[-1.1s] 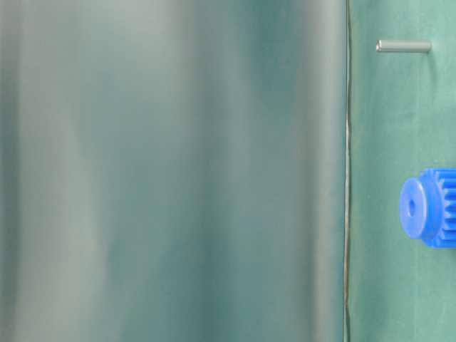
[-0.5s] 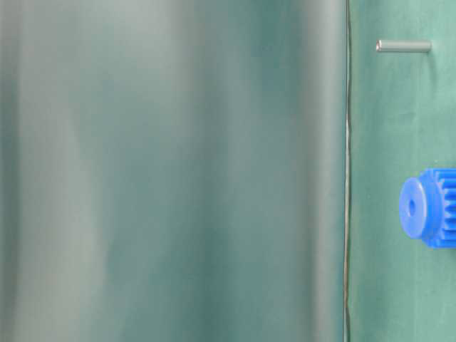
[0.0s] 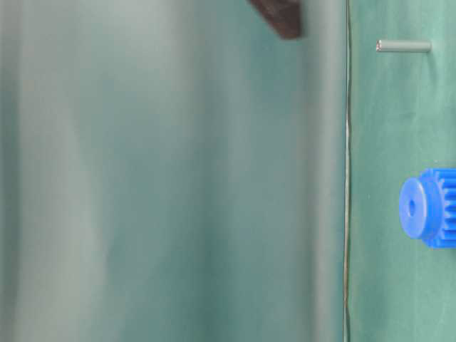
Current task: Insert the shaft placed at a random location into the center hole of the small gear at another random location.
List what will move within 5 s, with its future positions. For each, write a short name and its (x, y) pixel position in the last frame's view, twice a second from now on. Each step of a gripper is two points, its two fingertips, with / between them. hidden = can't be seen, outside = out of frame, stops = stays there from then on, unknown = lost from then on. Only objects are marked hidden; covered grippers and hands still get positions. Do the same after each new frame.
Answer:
silver metal shaft: (403, 46) (403, 46) (403, 46) (395, 48) (355, 56) (347, 58) (356, 113) (367, 181) (377, 207) (385, 208) (388, 208)
black robot gripper: (294, 36)/(289, 31) (326, 42)/(322, 38) (358, 47)/(355, 44) (375, 53)/(372, 50) (335, 61)/(332, 58) (326, 63)/(323, 60) (333, 118)/(330, 116) (341, 186)/(338, 184) (350, 214)/(347, 211) (359, 217)/(356, 214) (363, 219)/(360, 217)

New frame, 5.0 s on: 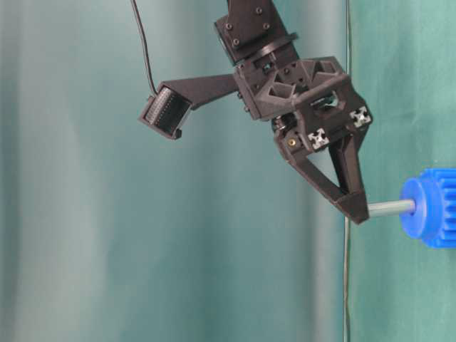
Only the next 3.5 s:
silver metal shaft: (388, 208) (394, 209) (399, 209) (403, 209) hidden hidden (428, 207) (428, 207)
black robot gripper: (363, 219)/(360, 217) (369, 219)/(366, 216) (376, 219)/(373, 216) (385, 218)/(380, 214) (400, 216)/(387, 209) (414, 214)/(394, 205) (386, 226)/(362, 212) (355, 227)/(332, 213)

